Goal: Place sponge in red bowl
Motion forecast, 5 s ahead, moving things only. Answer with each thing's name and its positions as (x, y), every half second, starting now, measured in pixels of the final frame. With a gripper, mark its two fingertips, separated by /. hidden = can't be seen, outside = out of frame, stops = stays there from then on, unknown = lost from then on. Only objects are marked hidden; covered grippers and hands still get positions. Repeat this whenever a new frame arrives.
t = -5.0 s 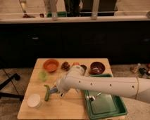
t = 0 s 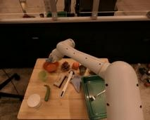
robot's right gripper: (51, 60)/(50, 59) (50, 60)/(50, 60) (50, 61)/(50, 60) (51, 62)/(50, 61) (51, 62)/(50, 61) (51, 62)/(51, 62) stops

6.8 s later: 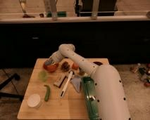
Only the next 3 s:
blue sponge: (49, 63) (49, 62) (49, 62) (49, 62) (49, 63) (50, 64) (50, 66)
robot's right gripper: (50, 63)/(49, 62) (49, 63)/(49, 62) (50, 64)/(48, 60) (53, 68)/(46, 56) (53, 68)/(46, 56) (53, 68)/(46, 56) (54, 66)/(47, 54)

